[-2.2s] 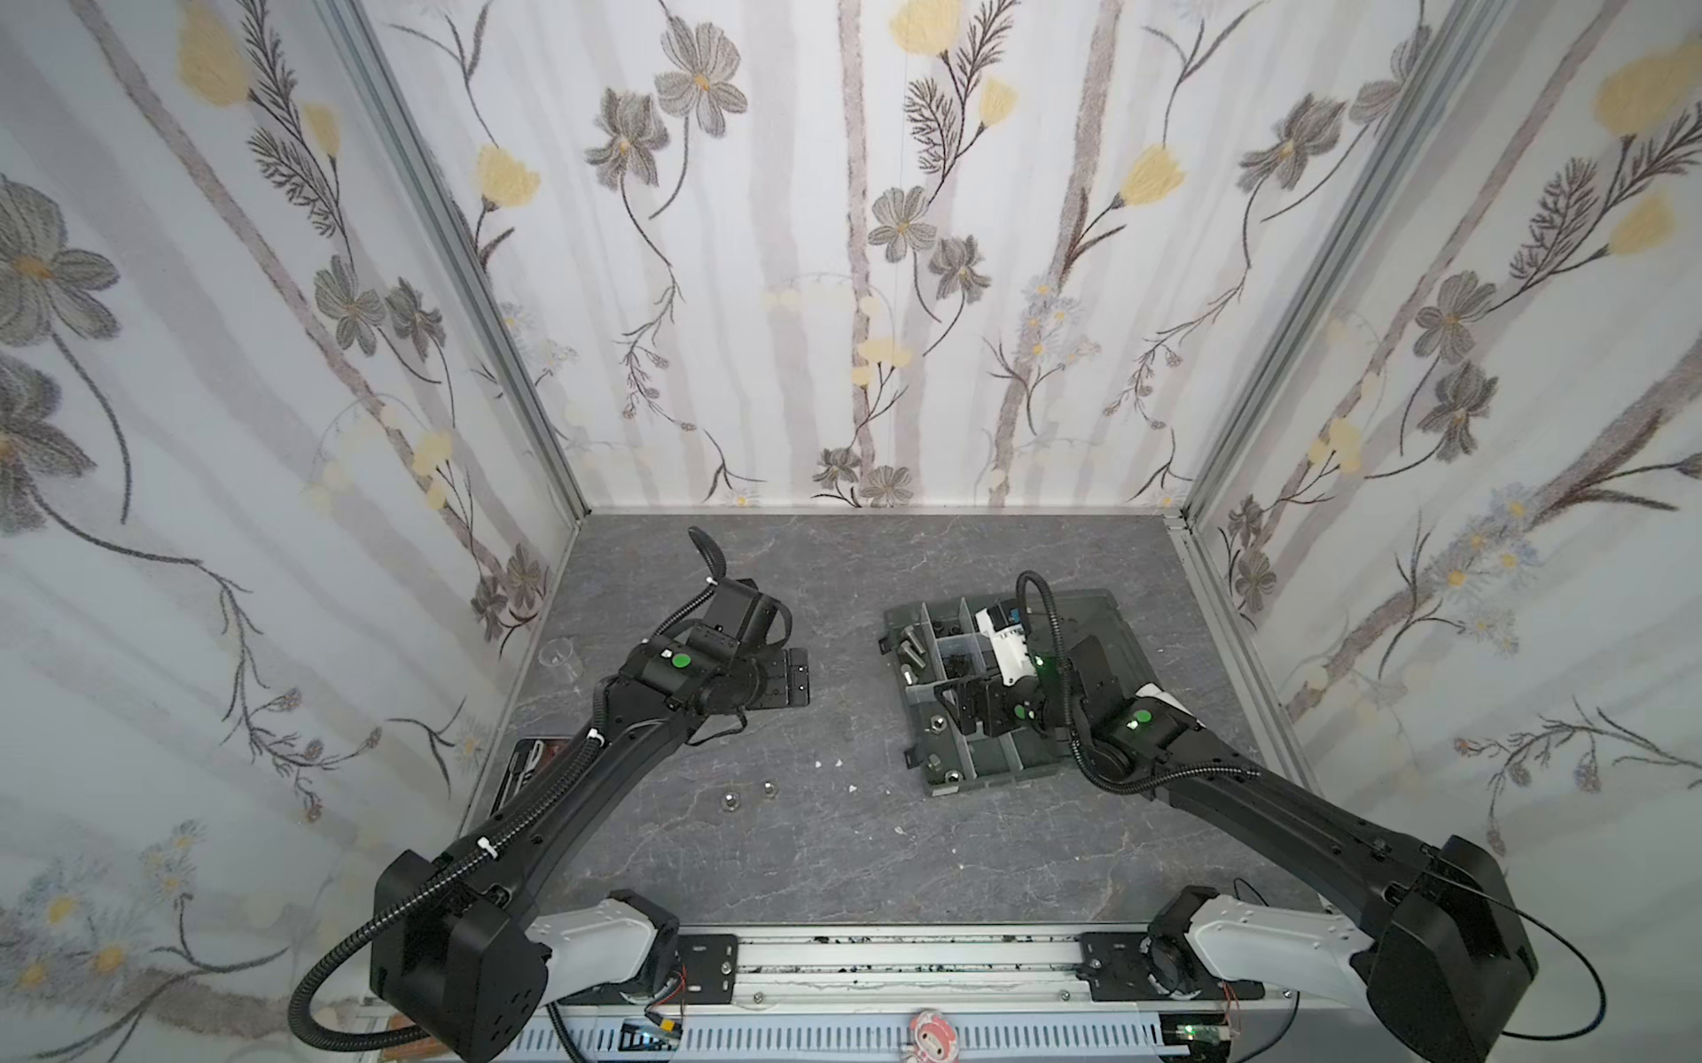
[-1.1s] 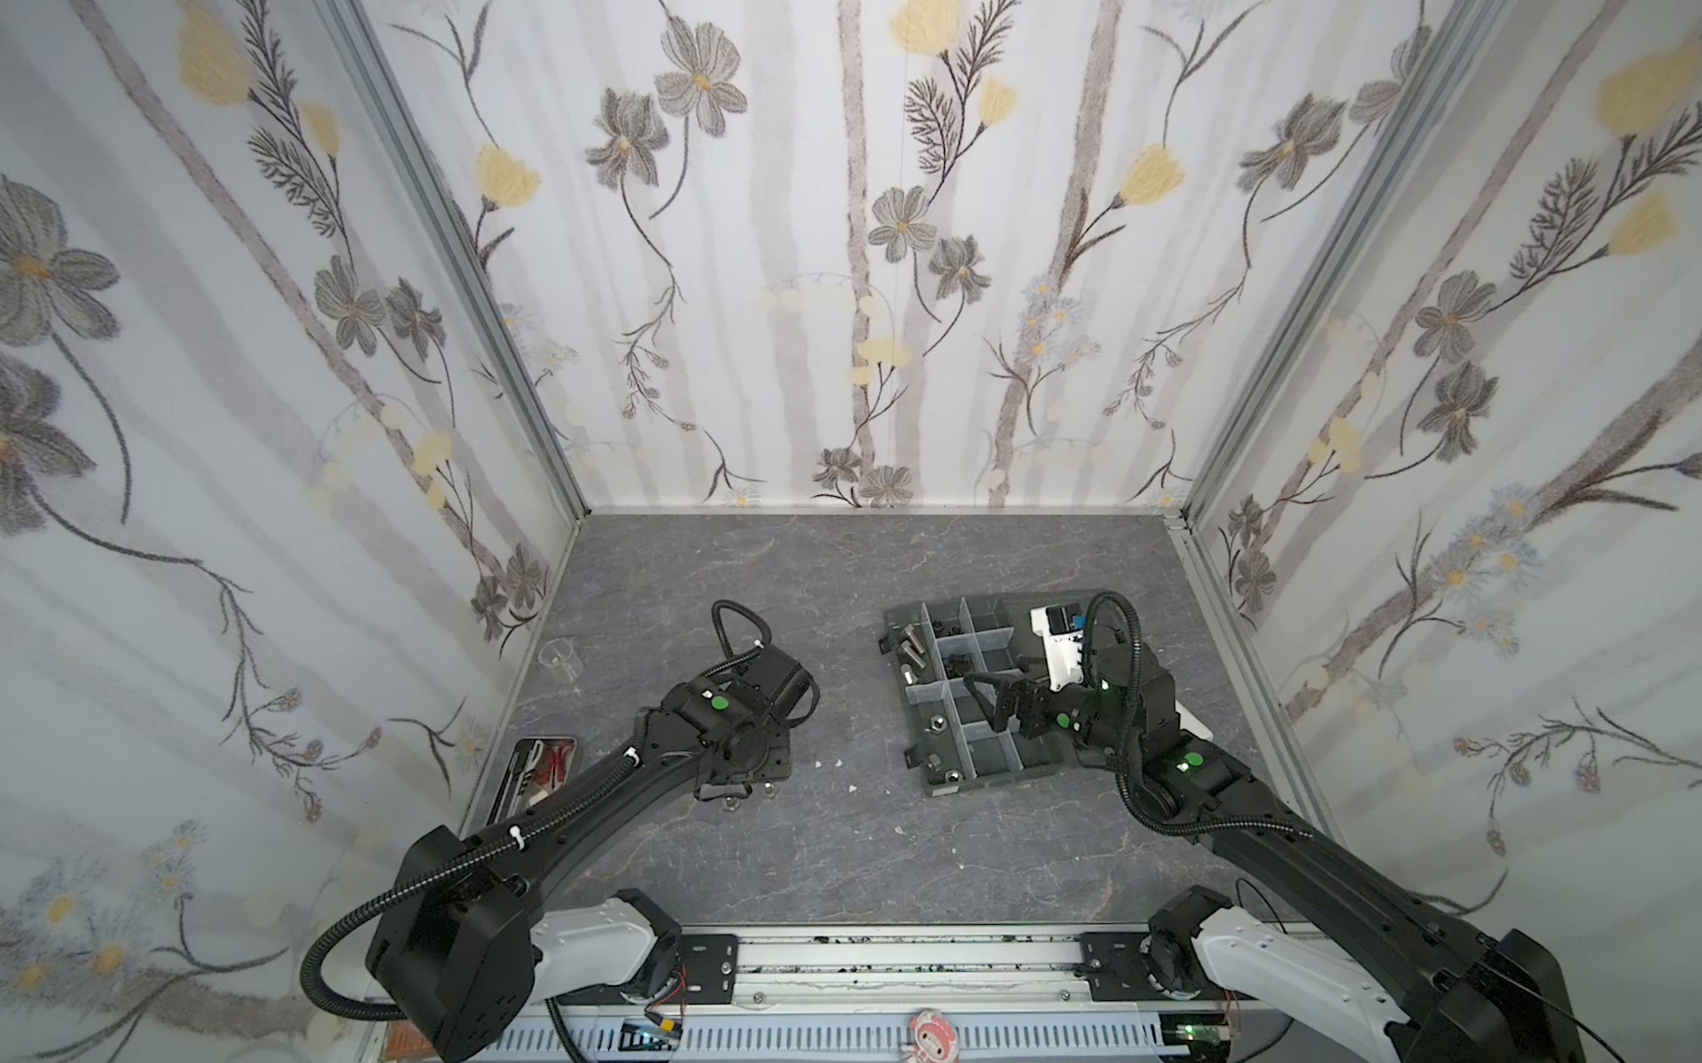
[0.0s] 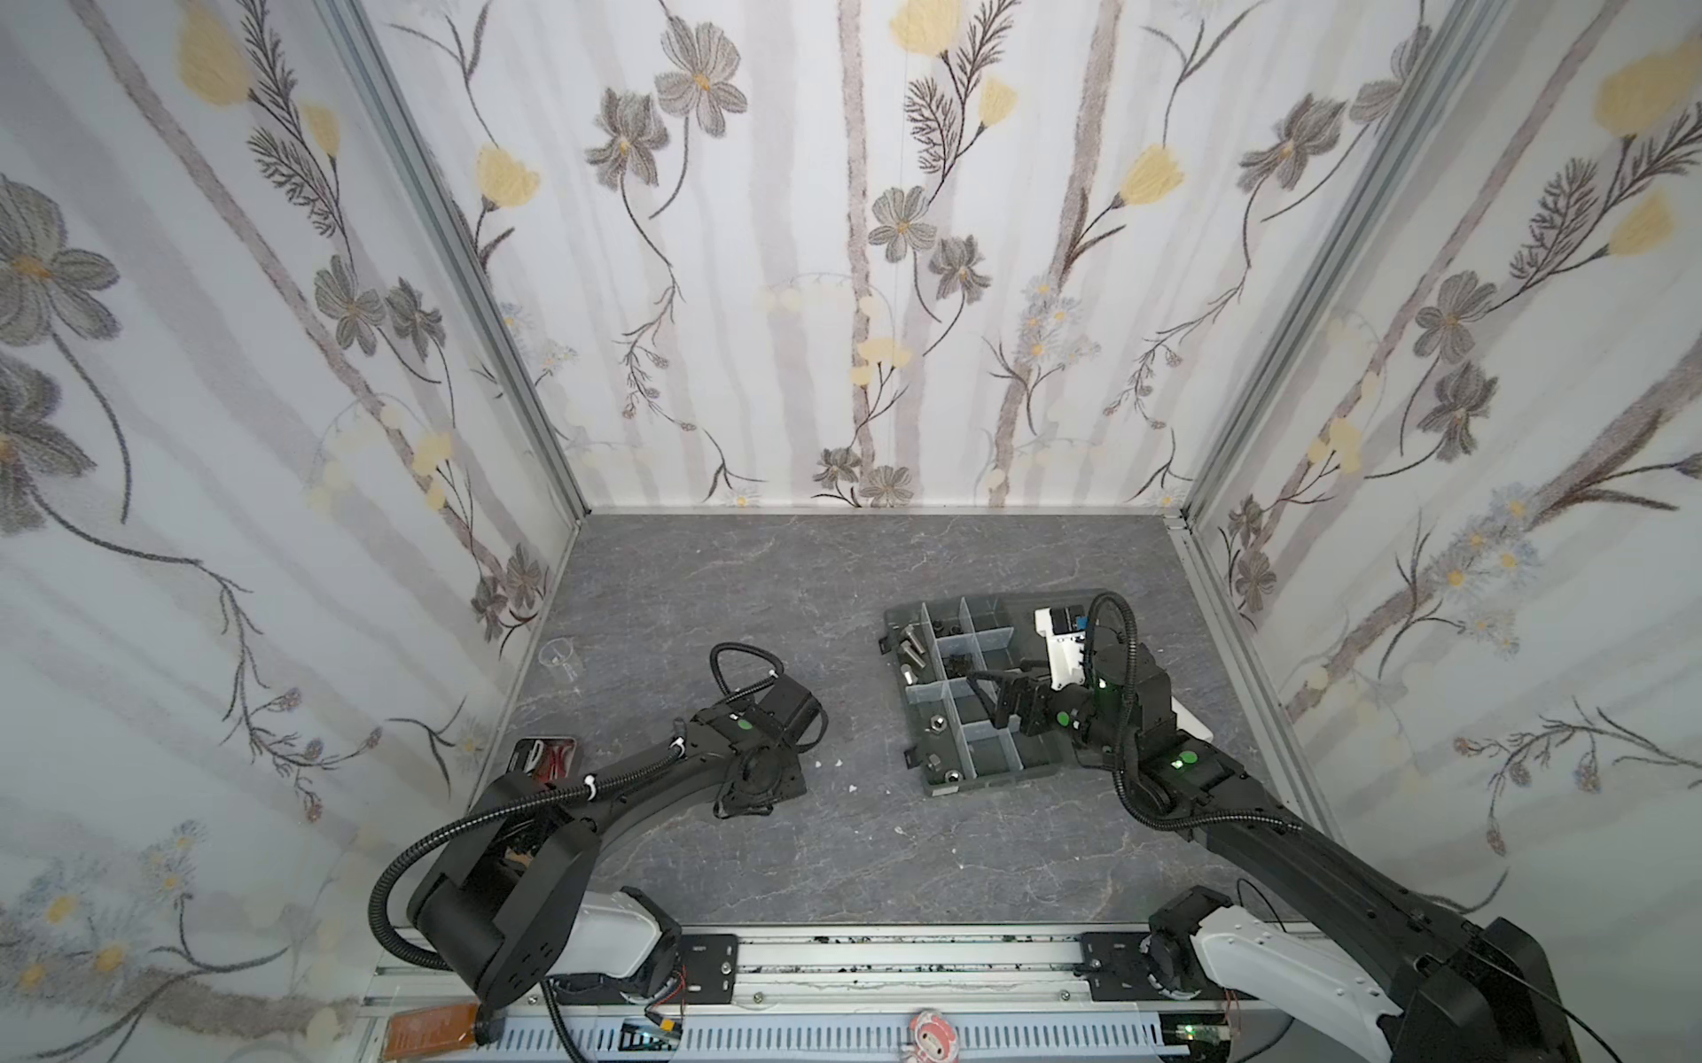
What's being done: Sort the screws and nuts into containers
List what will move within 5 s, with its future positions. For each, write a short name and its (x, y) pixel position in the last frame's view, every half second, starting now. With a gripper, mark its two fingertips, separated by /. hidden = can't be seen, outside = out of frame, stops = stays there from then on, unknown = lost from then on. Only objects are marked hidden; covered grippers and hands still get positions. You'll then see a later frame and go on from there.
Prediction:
left gripper: (776, 797)/(755, 795) (775, 797)/(756, 795) (773, 796)/(759, 795) (771, 795)/(761, 795) (780, 782)/(769, 782) (804, 745)/(794, 745) (857, 708)/(846, 708) (913, 701)/(902, 701) (937, 717)/(927, 717) (938, 730)/(926, 730) (934, 714)/(923, 706)
right gripper: (997, 728)/(968, 675) (997, 728)/(968, 675) (997, 728)/(968, 675) (997, 728)/(968, 675) (997, 728)/(968, 675) (1003, 722)/(978, 669) (1019, 719)/(997, 669) (1038, 719)/(1020, 671) (1050, 721)/(1036, 676) (1053, 723)/(1040, 680) (1039, 724)/(1021, 680)

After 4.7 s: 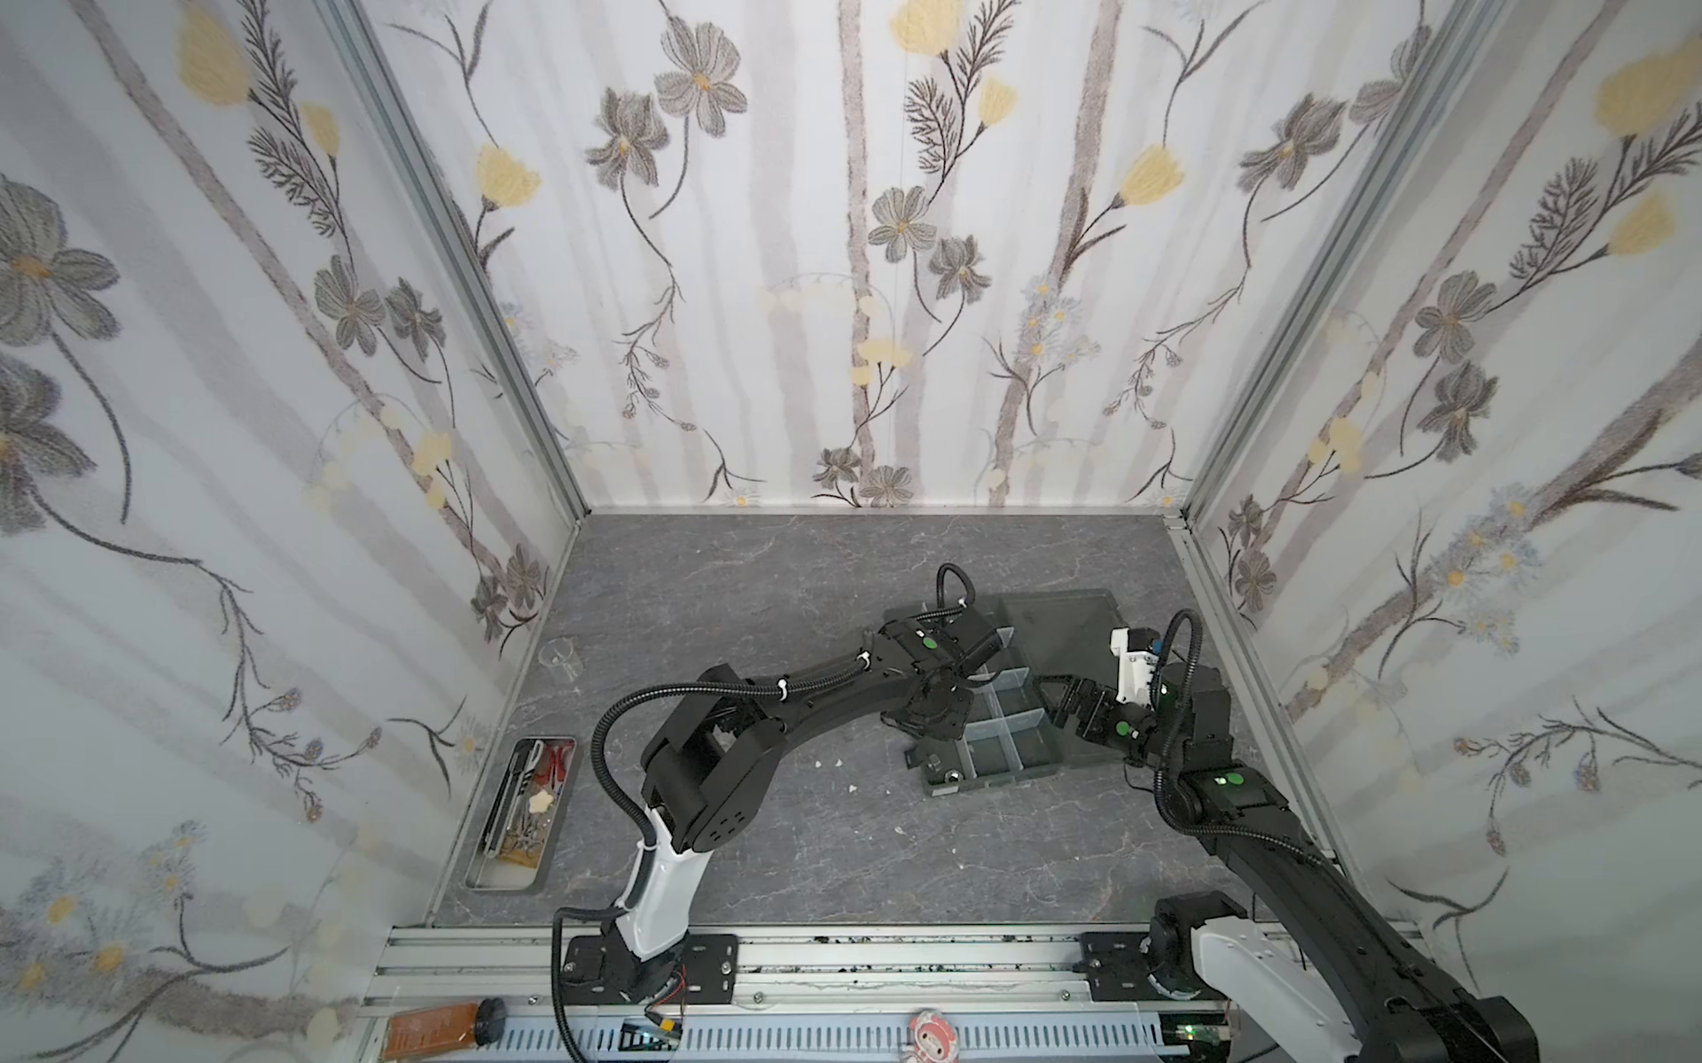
left gripper: (936, 733)/(923, 733) (932, 702)/(923, 687) (928, 670)/(923, 640) (825, 660)/(815, 618) (743, 663)/(720, 621) (680, 678)/(649, 647) (639, 695)/(604, 675) (627, 699)/(588, 683) stops
right gripper: (1053, 723)/(1040, 680) (1029, 724)/(1009, 679) (1005, 725)/(979, 678) (912, 741)/(889, 699) (833, 764)/(817, 724) (779, 784)/(765, 746) (746, 807)/(731, 770) (732, 822)/(718, 786) (725, 828)/(714, 793) (724, 833)/(713, 802) (725, 839)/(716, 817)

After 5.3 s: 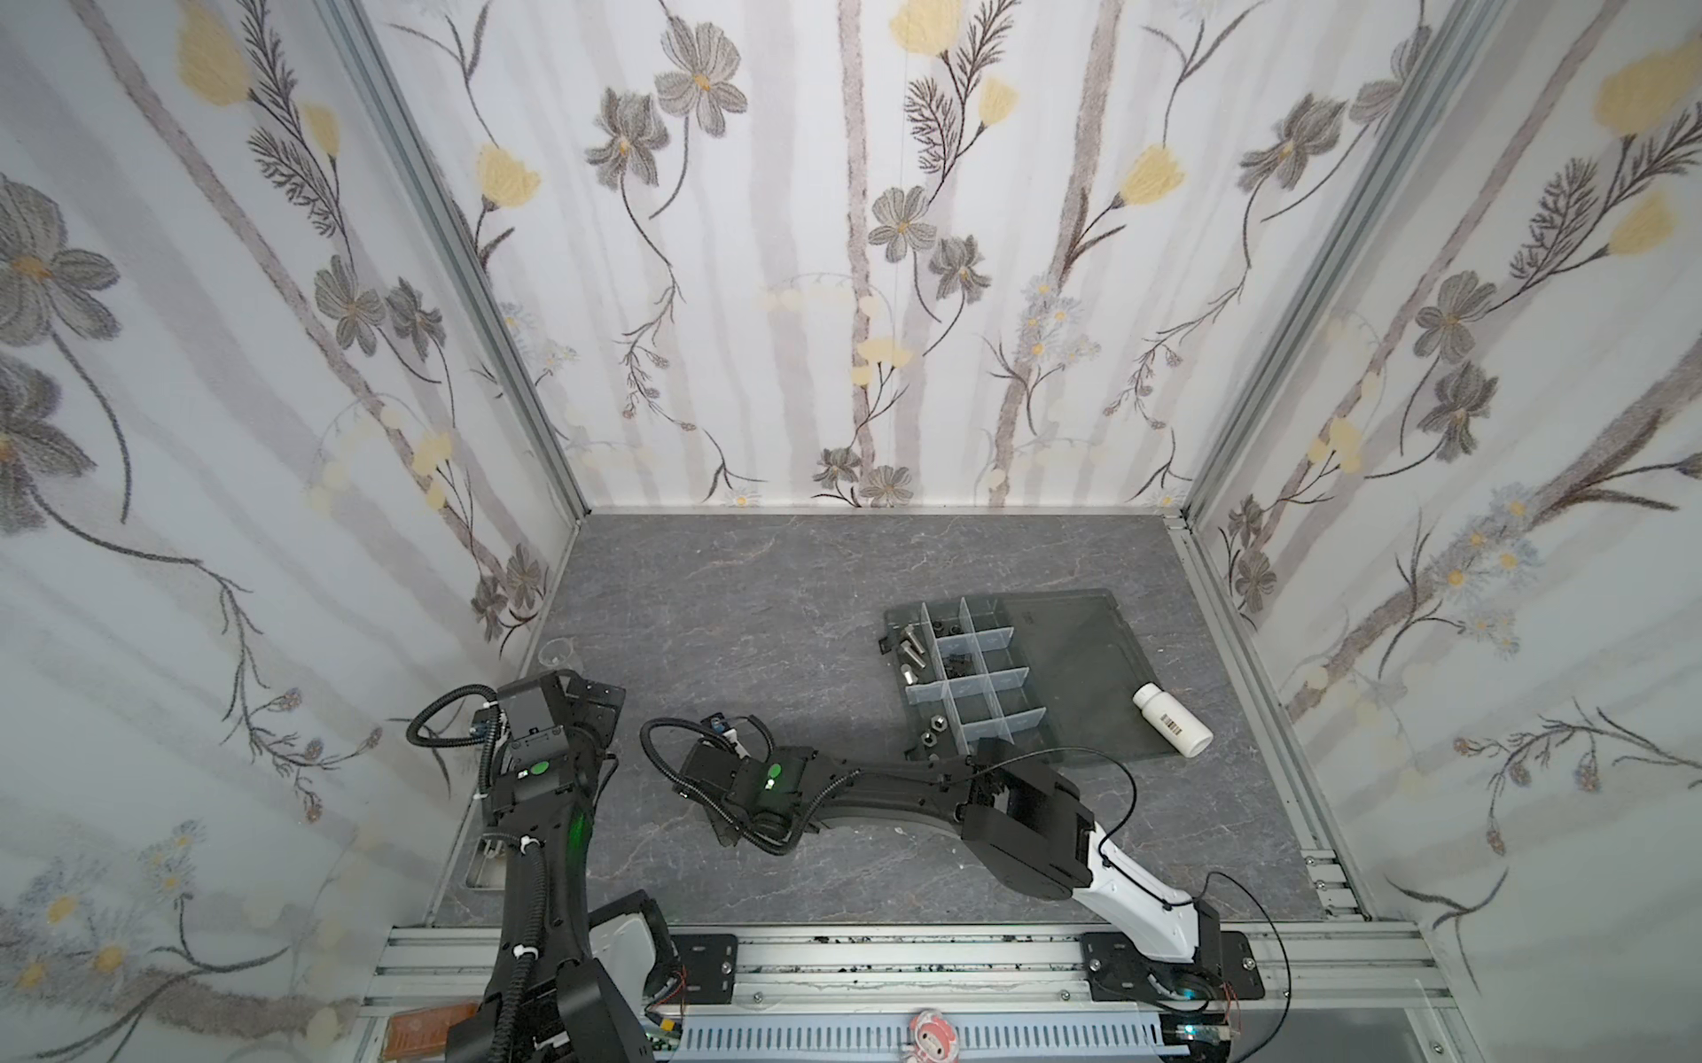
left gripper: (625, 694)/(582, 678) (628, 689)/(589, 673) (649, 671)/(615, 654) (701, 651)/(674, 630) (759, 646)/(739, 622) (814, 646)/(800, 619) (823, 646)/(812, 614) (824, 643)/(816, 609) (762, 648)/(746, 600) (727, 671)/(702, 619) (720, 691)/(694, 636)
right gripper: (726, 842)/(718, 826) (731, 834)/(723, 820) (776, 807)/(768, 795) (851, 779)/(841, 772) (906, 768)/(895, 764) (952, 760)/(941, 757) (949, 755)/(937, 742) (944, 749)/(931, 723) (1013, 713)/(1001, 660) (1061, 728)/(1062, 667) (1081, 732)/(1099, 671)

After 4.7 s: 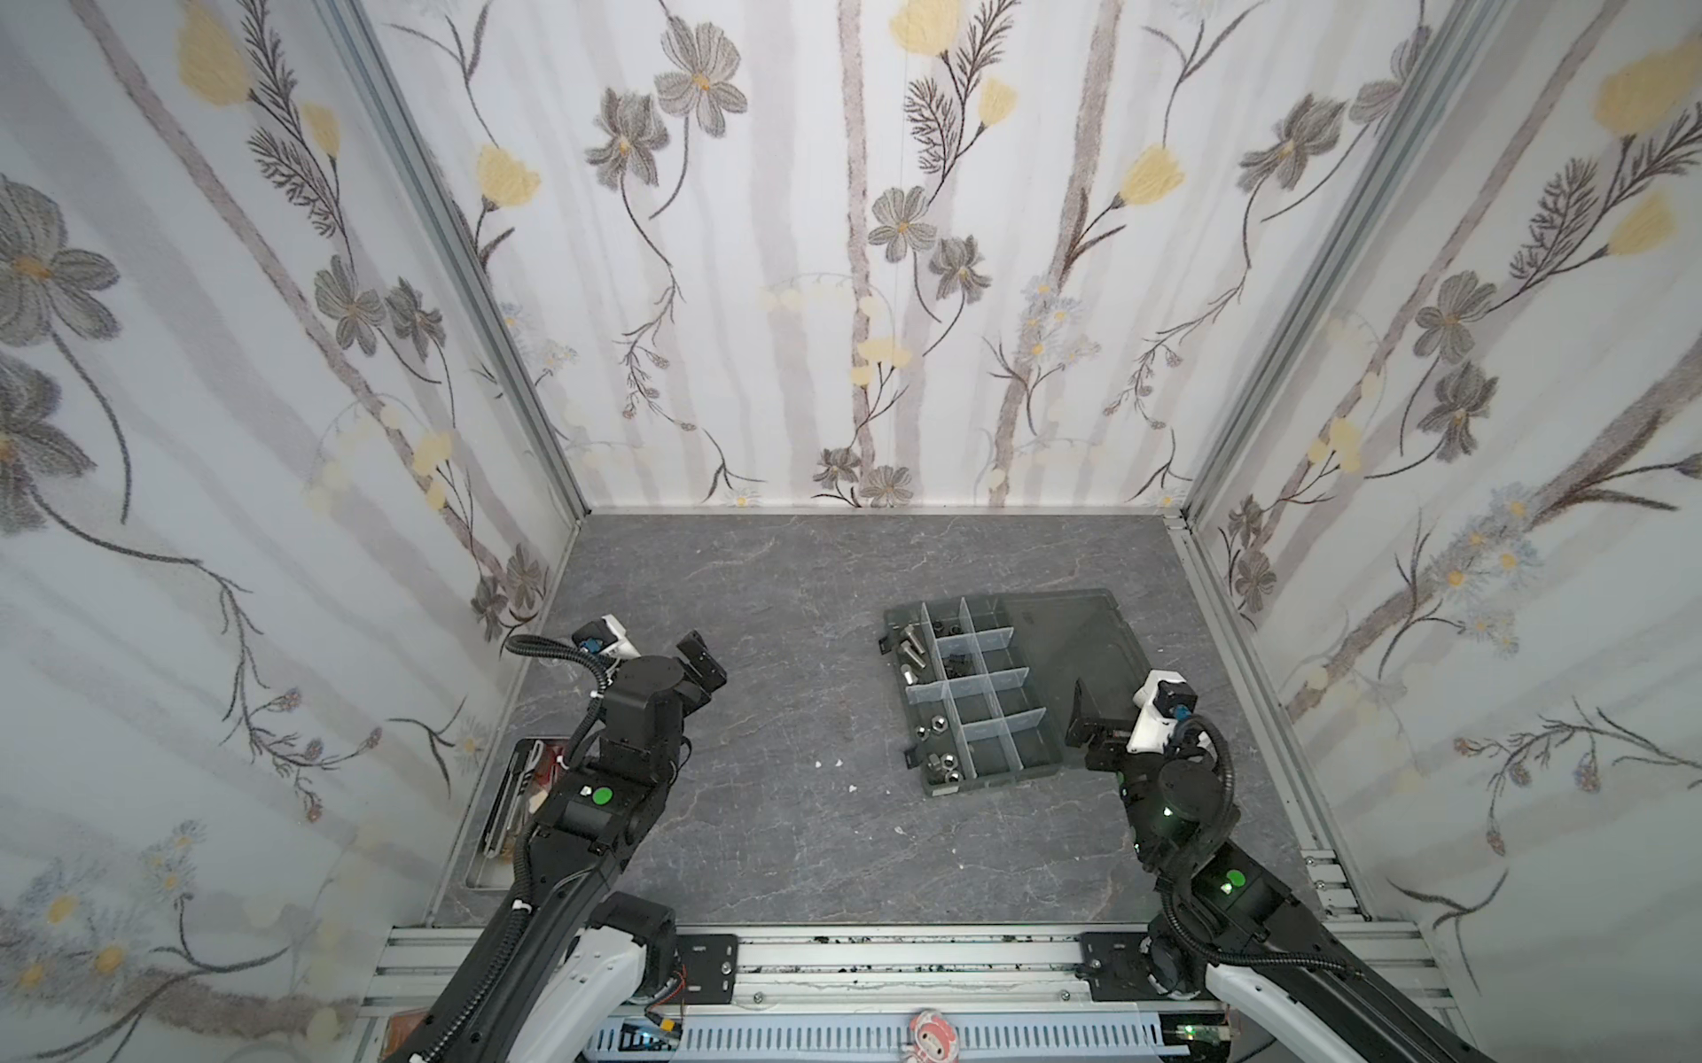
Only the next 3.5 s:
right gripper: (1069, 744)/(1077, 680) (1089, 724)/(1114, 665) (1089, 720)/(1112, 660) (1088, 713)/(1109, 654) (1090, 703)/(1109, 647) (1092, 692)/(1109, 640) stops

